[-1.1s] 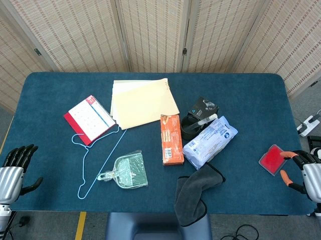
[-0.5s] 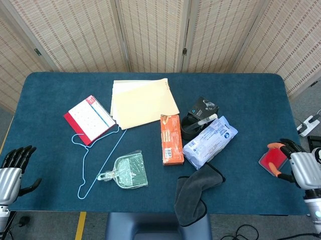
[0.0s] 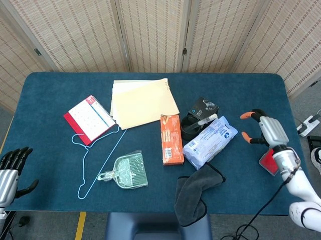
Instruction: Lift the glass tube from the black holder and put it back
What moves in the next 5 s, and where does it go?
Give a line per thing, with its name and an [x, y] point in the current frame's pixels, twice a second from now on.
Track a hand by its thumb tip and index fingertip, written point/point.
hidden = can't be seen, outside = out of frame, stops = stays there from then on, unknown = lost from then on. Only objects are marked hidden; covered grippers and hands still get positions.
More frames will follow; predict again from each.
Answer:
glass tube with white cap: [201, 122] [201, 122] [201, 122] [201, 122] [201, 122] [200, 122] [204, 124] [215, 120] [216, 121] [220, 120] [219, 119]
right robot hand: [243, 133]/[241, 117] [222, 128]/[222, 112] [208, 126]/[207, 114] [204, 126]/[204, 118] [204, 124]/[204, 117] [203, 125]/[202, 117] [210, 125]/[209, 116] [218, 123]/[218, 116] [220, 124]/[220, 116] [222, 122]/[223, 115] [222, 122]/[223, 114]

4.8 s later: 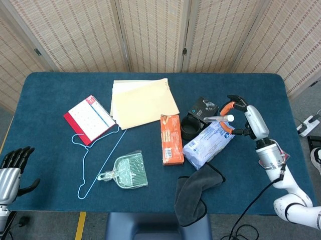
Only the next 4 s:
glass tube with white cap: [219, 119] [220, 119] [223, 118] [219, 119] [207, 118] [201, 118] [197, 120] [196, 122] [201, 119]
right robot hand: [221, 122]/[222, 115] [224, 121]/[224, 113] [225, 121]/[226, 113] [223, 121]/[223, 113] [210, 119]/[211, 111] [202, 119]/[202, 111] [198, 122]/[199, 113] [197, 124]/[199, 111] [207, 122]/[206, 99]

